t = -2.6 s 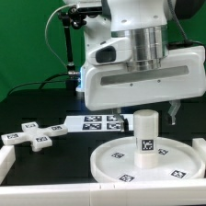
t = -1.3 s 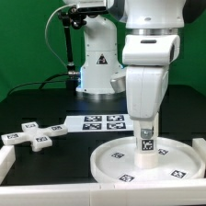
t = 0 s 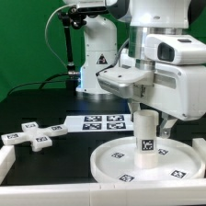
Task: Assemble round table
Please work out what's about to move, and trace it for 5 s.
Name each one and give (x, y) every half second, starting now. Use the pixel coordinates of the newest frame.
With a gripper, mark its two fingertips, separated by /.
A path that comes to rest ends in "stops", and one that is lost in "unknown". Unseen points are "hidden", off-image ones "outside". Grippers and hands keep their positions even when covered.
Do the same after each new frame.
gripper: (163, 136)/(138, 124) (154, 134)/(139, 126) (149, 135)/(141, 126) (143, 134)/(146, 126) (140, 133)/(155, 127) (138, 131)/(160, 129) (136, 129)/(160, 130) (140, 126)/(160, 131) (143, 127)/(158, 133) (133, 126)/(165, 131) (130, 128)/(168, 127)

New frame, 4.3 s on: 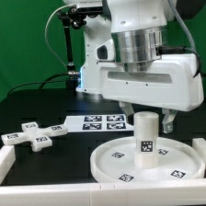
gripper: (137, 125)/(162, 131) (131, 128)/(166, 130) (130, 129)/(168, 126) (135, 133)/(163, 124) (137, 135)/(155, 123) (148, 134)/(149, 122) (155, 134)/(143, 122) (150, 132)/(142, 124) (147, 132)/(145, 123) (141, 131)/(148, 124) (138, 129)/(155, 124)

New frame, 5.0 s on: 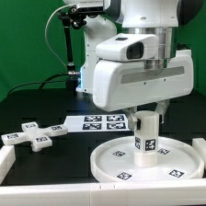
gripper: (138, 129)/(155, 124) (136, 128)/(159, 126) (135, 127)/(159, 127) (137, 126)/(157, 129) (137, 125)/(159, 130) (136, 119)/(171, 122) (137, 117)/(173, 119) (125, 109)/(160, 107) (119, 108)/(154, 106) (72, 114)/(104, 112) (56, 118)/(88, 117)

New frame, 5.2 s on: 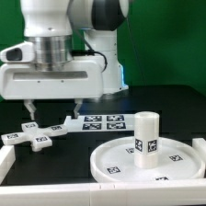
gripper: (38, 119)/(70, 119) (32, 118)/(63, 118) (23, 120)/(54, 121) (20, 124)/(51, 126) (19, 128)/(50, 130) (20, 130)/(51, 132) (20, 131)/(51, 132) (19, 131)/(50, 132) (18, 131)/(50, 133) (19, 121)/(46, 124) (20, 125)/(47, 128)

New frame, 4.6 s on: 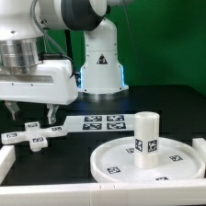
white cross-shaped table base: (34, 136) (34, 136) (34, 136) (35, 135) (46, 132) (86, 102) (91, 98) (119, 89) (140, 87) (145, 93) (146, 98)
gripper: (20, 120)/(46, 123) (20, 127)/(47, 131) (21, 131)/(47, 135) (24, 133)/(44, 135) (33, 131)/(51, 134) (75, 102)/(94, 104) (78, 99)/(98, 101) (112, 83)/(134, 85) (128, 81)/(152, 83) (132, 89)/(158, 90) (134, 93)/(160, 95)

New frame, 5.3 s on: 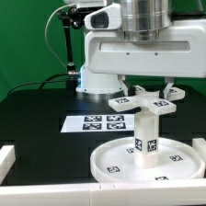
white cross-shaped table base: (147, 101) (147, 105) (146, 108) (146, 109) stops
gripper: (135, 97)/(161, 99) (135, 103)/(161, 105) (135, 106)/(160, 108) (134, 106)/(160, 108) (135, 106)/(160, 109) (139, 105)/(156, 110) (143, 105)/(152, 111) (151, 105)/(144, 112) (152, 106)/(142, 113) (156, 90)/(148, 97) (151, 93)/(169, 100)

